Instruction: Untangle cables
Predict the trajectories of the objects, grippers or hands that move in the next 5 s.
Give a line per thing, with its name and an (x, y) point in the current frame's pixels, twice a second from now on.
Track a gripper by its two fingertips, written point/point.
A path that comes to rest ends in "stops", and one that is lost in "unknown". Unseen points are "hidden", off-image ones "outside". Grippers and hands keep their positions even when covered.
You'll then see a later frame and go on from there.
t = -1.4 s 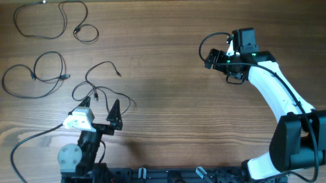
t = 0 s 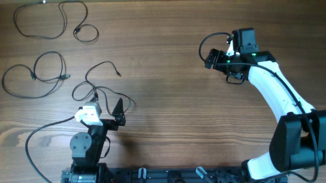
robot's right gripper: (206, 61)/(227, 69) (206, 61)/(227, 69) (206, 60)/(227, 68) (218, 44)/(242, 51) (258, 72)/(286, 69) (268, 118)/(297, 120) (284, 165)/outside (259, 127)/(304, 118) (229, 102)/(261, 91) (229, 94)/(258, 87) (226, 97)/(255, 90)

